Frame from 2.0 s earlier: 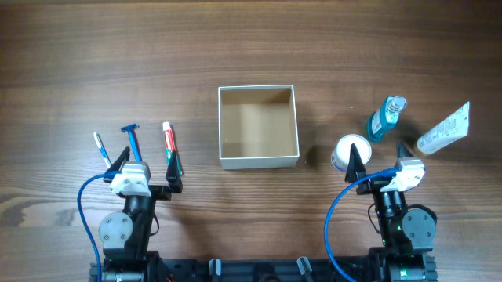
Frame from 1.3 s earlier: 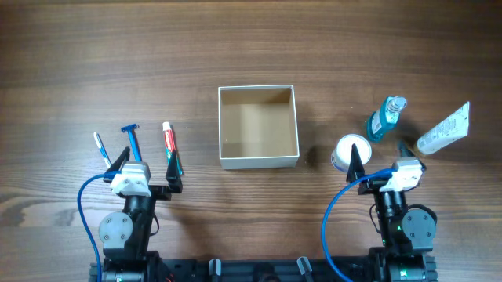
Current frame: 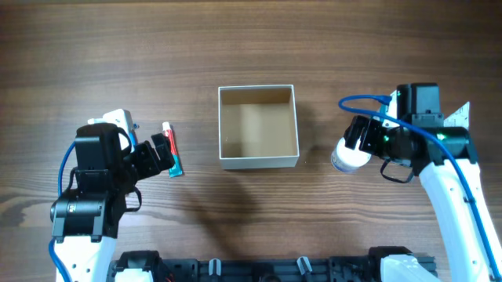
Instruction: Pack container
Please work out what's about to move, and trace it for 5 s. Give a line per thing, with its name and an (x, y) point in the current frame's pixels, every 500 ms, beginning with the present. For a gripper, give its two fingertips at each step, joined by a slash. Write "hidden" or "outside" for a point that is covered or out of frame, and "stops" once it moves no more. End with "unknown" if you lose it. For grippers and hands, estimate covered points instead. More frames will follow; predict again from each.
round white jar: (351, 153) (351, 153) (351, 153) (351, 153) (334, 140) (304, 94) (267, 108) (244, 116) (243, 116) (243, 116) (239, 116)
robot's right gripper: (348, 135)/(385, 147) (336, 143)/(371, 157) (335, 149)/(368, 163) (339, 151)/(366, 162) (329, 147)/(357, 150) (267, 103)/(299, 90) (234, 119)/(262, 115) (229, 118)/(261, 113) (230, 118)/(261, 113) (268, 109)/(269, 109) (255, 120)/(255, 120)

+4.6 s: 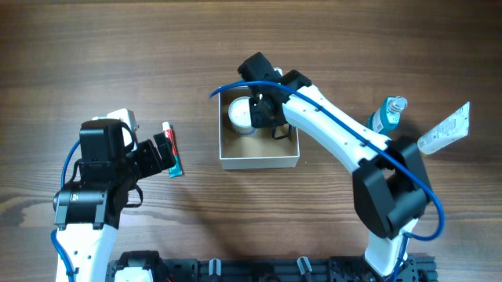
teal mouthwash bottle: (384, 119) (384, 119) (384, 119) (384, 119) (386, 120) (346, 88) (282, 101) (264, 106) stops
robot's right gripper: (269, 117)/(269, 117) (258, 124)/(261, 123) (398, 75)/(441, 92) (375, 112)/(412, 118) (386, 112)/(400, 114) (346, 81)/(362, 80) (267, 93)/(282, 92) (255, 94)/(278, 92) (252, 93)/(284, 87) (454, 85)/(500, 111) (444, 107)/(470, 121)

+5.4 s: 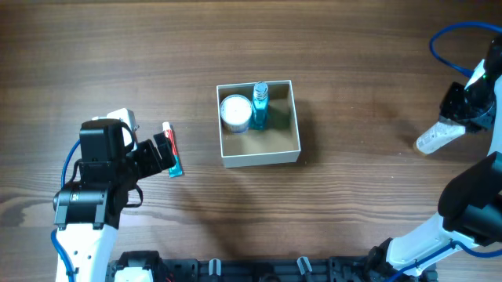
white lotion tube: (444, 132) (432, 126) (322, 86) (300, 93) (284, 91) (278, 88) stops
robot's left gripper: (129, 155)/(169, 143) (129, 155)/(169, 143) (129, 155)/(169, 143) (129, 155)/(169, 143) (129, 156)/(169, 144) (129, 156)/(169, 144) (129, 156)/(169, 144) (150, 144)/(192, 138) (225, 130)/(260, 141) (253, 132)/(253, 132) (262, 152)/(264, 153)
robot's right gripper: (440, 119)/(455, 127) (442, 117)/(444, 118) (329, 75)/(332, 75) (299, 75)/(302, 75) (281, 82)/(299, 79) (279, 80)/(300, 77) (402, 35)/(429, 50) (387, 117)/(413, 131) (400, 138)/(425, 157) stops

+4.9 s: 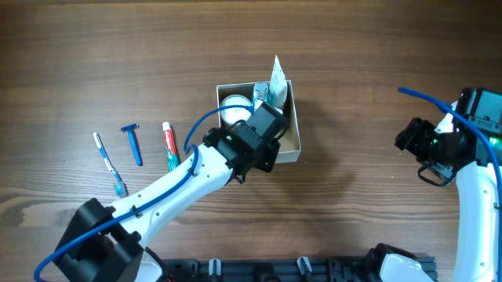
white cardboard box: (258, 124) (257, 136) stops
round white jar: (236, 114) (235, 125) (236, 127) stops
teal mouthwash bottle: (260, 106) (260, 118) stops
white lotion tube: (278, 87) (278, 100) stops
red and green toothpaste tube: (172, 150) (172, 150) (172, 150) (172, 150) (172, 150) (172, 150) (173, 151) hidden hidden (267, 163) (266, 162)
robot's left gripper: (263, 149)/(265, 150) (262, 163)/(263, 164) (232, 134)/(261, 144) (103, 143)/(136, 126) (162, 157)/(187, 148) (162, 153)/(185, 146) (172, 151)/(172, 151) (219, 134)/(219, 134) (264, 155)/(264, 155) (253, 146)/(260, 164) (106, 137)/(140, 124)

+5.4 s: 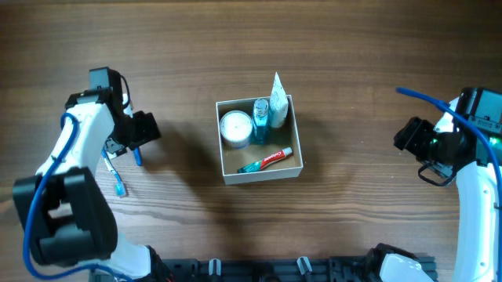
blue razor: (133, 143) (140, 142) (145, 144) hidden hidden hidden hidden (256, 151) stops
blue and white toothbrush: (109, 164) (109, 164) (109, 164) (109, 164) (109, 164) (109, 164) (109, 164) (109, 162) (109, 148) (108, 134) (169, 89)
robot's left gripper: (128, 150)/(156, 138) (132, 143)/(159, 133) (145, 142)/(146, 142) (201, 120)/(202, 121) (260, 145)/(260, 146) (259, 148)/(261, 154) (193, 107)/(219, 129) (75, 178)/(104, 151) (101, 175)/(118, 160) (111, 167)/(112, 167) (168, 93)/(169, 93)

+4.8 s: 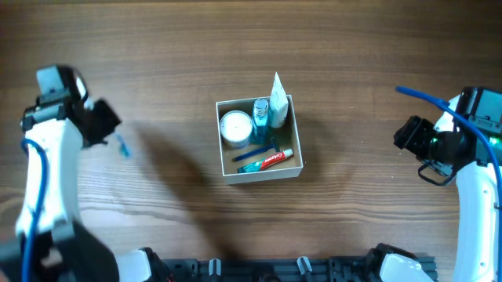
blue and white toothbrush: (108, 125) (225, 117) (263, 144) (262, 154) (261, 161) stops
robot's left gripper: (109, 128)/(109, 127) (258, 133)/(258, 133) (262, 147)/(262, 147) (260, 152)/(262, 158) (235, 123)/(254, 162) (137, 92)/(180, 93) (123, 124)/(168, 123) (127, 167)/(171, 166) stops
robot's right gripper: (397, 136)/(424, 153) (397, 136)/(424, 153) (397, 136)/(424, 153) (397, 136)/(424, 153) (398, 134)/(424, 151) (349, 69)/(390, 72) (361, 114)/(402, 121) (364, 142)/(405, 150) (368, 151)/(410, 157) (358, 144)/(400, 141) (355, 146)/(396, 143)

